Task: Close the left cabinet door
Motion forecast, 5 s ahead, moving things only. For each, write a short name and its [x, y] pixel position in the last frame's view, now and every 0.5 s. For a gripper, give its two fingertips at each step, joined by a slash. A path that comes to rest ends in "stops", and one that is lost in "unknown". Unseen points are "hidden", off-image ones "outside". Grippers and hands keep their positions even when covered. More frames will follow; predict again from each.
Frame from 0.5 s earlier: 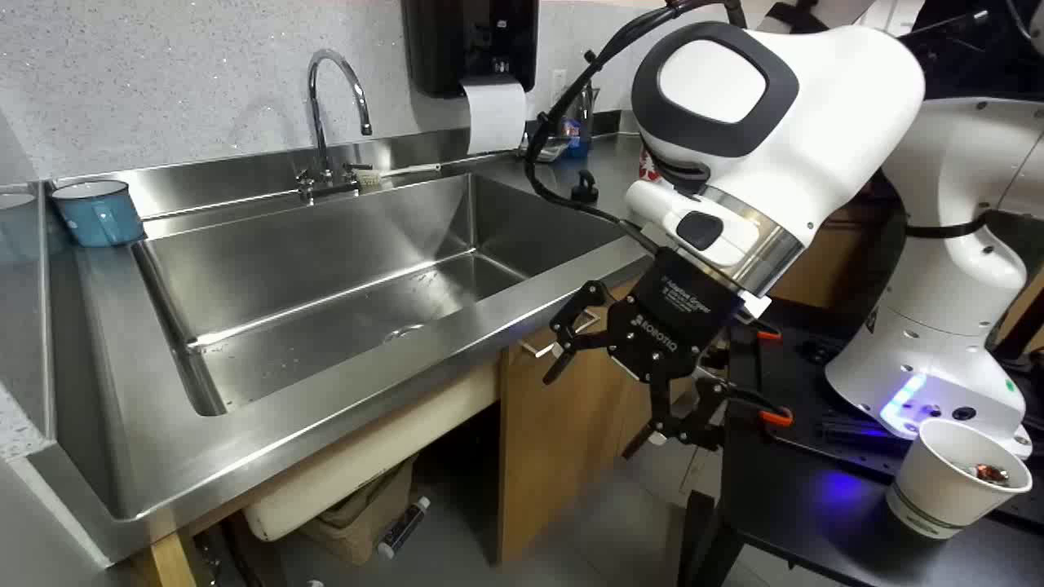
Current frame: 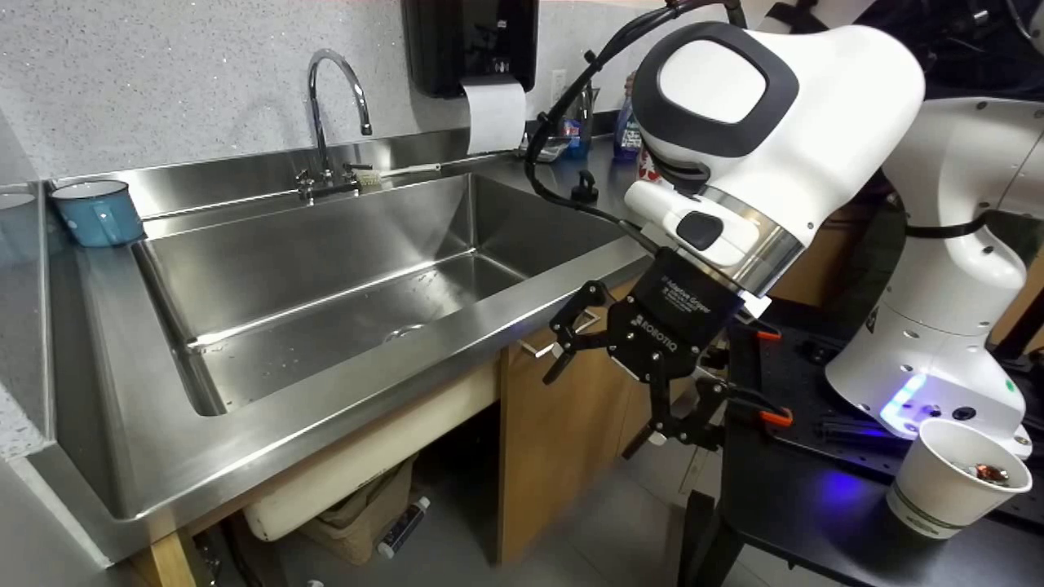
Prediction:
gripper: [553, 387]/[628, 453] [554, 387]/[628, 453] [534, 418]/[623, 496] [434, 572]/outside outside outside outside outside outside outside outside

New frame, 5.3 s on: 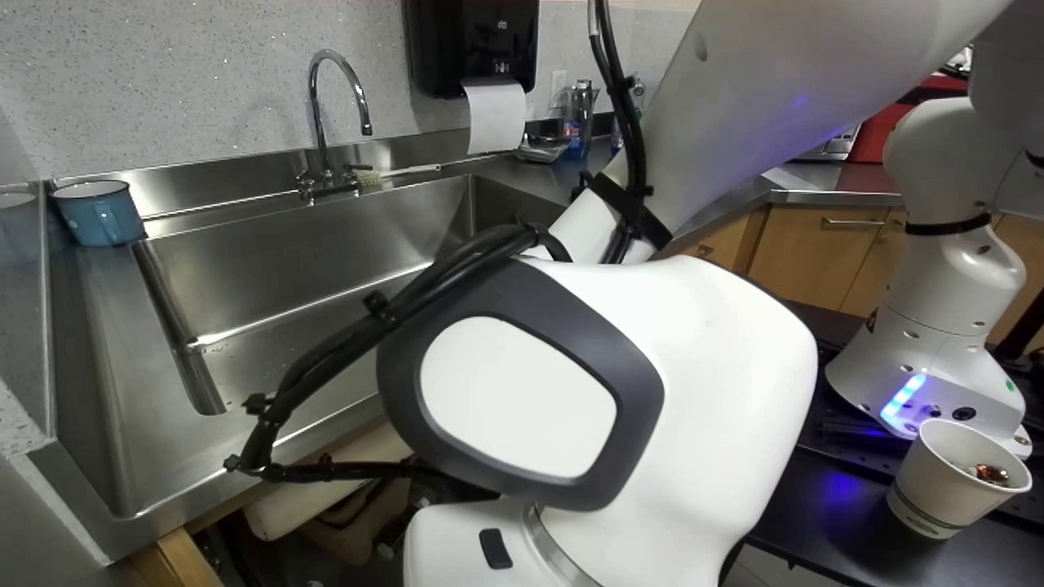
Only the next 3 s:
wooden cabinet door with metal handle: [176, 564] [185, 564] [210, 564] [319, 559] [383, 536] [383, 518] [382, 499]
gripper: outside outside outside [542, 576]/[543, 577] [529, 455]/[530, 456] [505, 392]/[506, 393] [581, 344]/[581, 345]

